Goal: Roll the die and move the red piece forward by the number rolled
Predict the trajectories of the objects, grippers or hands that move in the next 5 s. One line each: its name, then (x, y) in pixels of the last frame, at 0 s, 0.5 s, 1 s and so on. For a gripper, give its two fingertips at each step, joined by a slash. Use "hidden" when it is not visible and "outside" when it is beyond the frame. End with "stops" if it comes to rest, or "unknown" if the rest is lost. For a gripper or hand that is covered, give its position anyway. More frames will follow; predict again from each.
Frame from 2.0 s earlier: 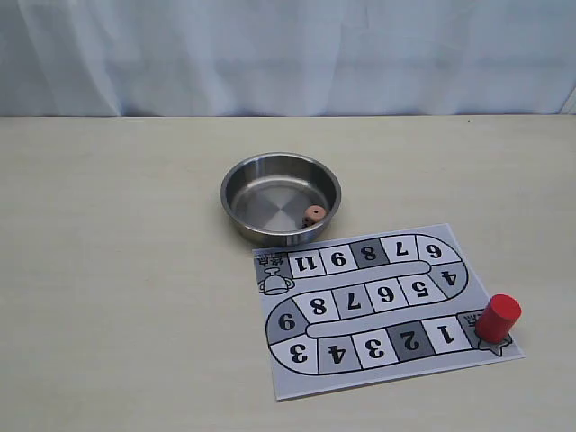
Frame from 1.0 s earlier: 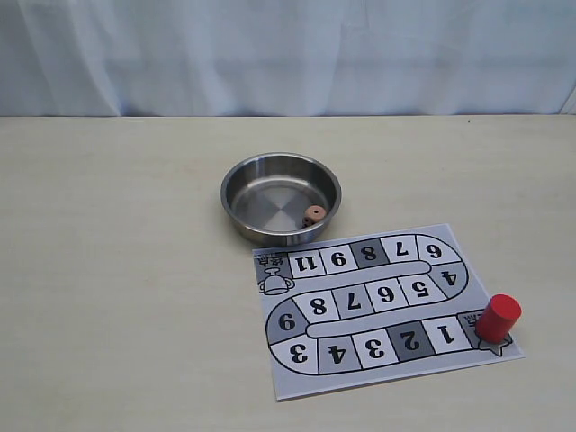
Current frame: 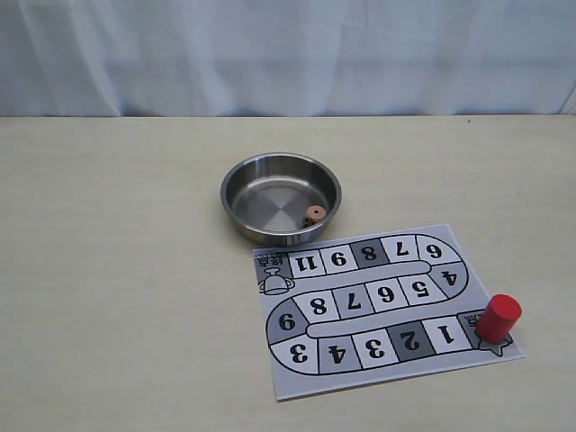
wooden die: (315, 216) (315, 216) (315, 216) (315, 216) (315, 216) (315, 216) (315, 216) (313, 216) (310, 188) hidden hidden
robot's right gripper: outside (434, 89)/(472, 77) (344, 106)/(375, 92) (294, 137)/(321, 121) (301, 188)/(325, 170) (292, 209)/(320, 188) (288, 230)/(315, 209) (295, 225)/(312, 213) (287, 184)/(306, 174) (323, 165)/(344, 155) (498, 179)/(524, 171)

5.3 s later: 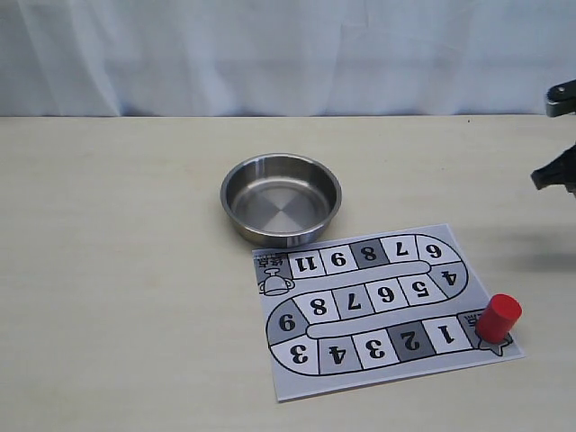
wooden die: hidden hidden (519, 217) (509, 211) stops
robot's right gripper: (569, 182)/outside outside (472, 164)/(524, 174) (491, 173)/(550, 178) (531, 194)/(544, 194) (535, 200)/(538, 200) (526, 220)/(529, 220) (523, 228)/(526, 228) (523, 227)/(526, 227) (552, 186)/(555, 186) (562, 207)/(566, 206)

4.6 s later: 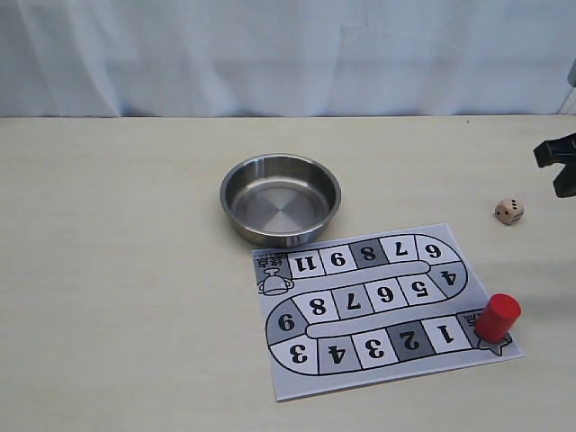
red cylindrical game piece: (498, 318) (498, 318) (498, 318) (498, 318) (498, 318) (499, 320) (494, 322) (452, 302) (448, 319) (446, 301) (424, 301)
robot's right gripper: (559, 186)/(563, 186) (550, 215)/(553, 214) (495, 250)/(545, 233) (480, 298)/(529, 282) (486, 309)/(536, 293) (480, 323)/(529, 307) (491, 327)/(519, 317) (438, 302)/(464, 288) (435, 327)/(460, 314) (434, 305)/(460, 293) (409, 310)/(434, 292)

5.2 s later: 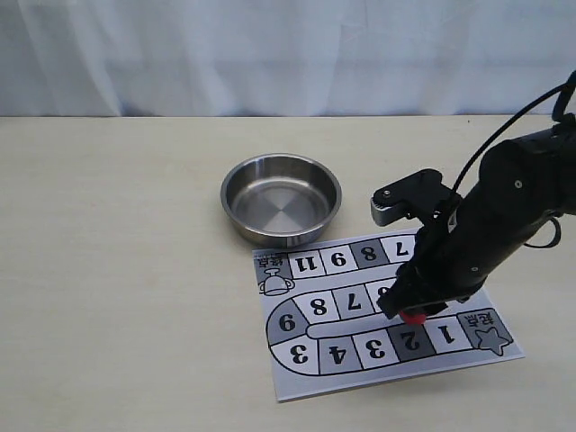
red cylindrical game piece: (417, 301) (412, 308) (401, 309) (386, 314) (378, 333) (375, 331) stops
robot's right gripper: (404, 307)/(430, 290) (402, 333)/(428, 317) (387, 307)/(413, 292) (355, 316)/(380, 297) (365, 336)/(388, 316) (359, 341)/(385, 320) (343, 322)/(385, 290) (441, 242)/(445, 240) (515, 229)/(519, 229) (508, 230)/(511, 229) (516, 207)/(519, 206)

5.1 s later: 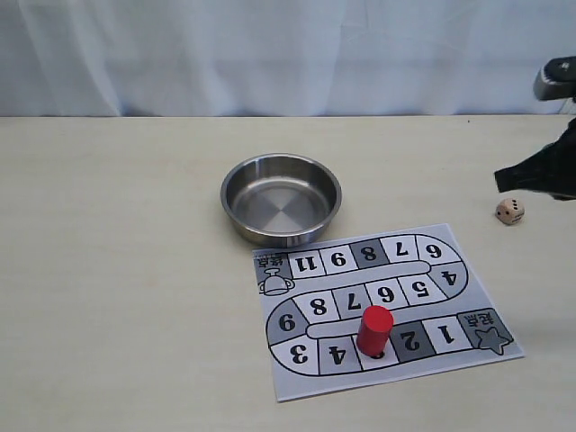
robot's right gripper: (530, 182)/(534, 181) outside outside outside outside outside outside outside stops

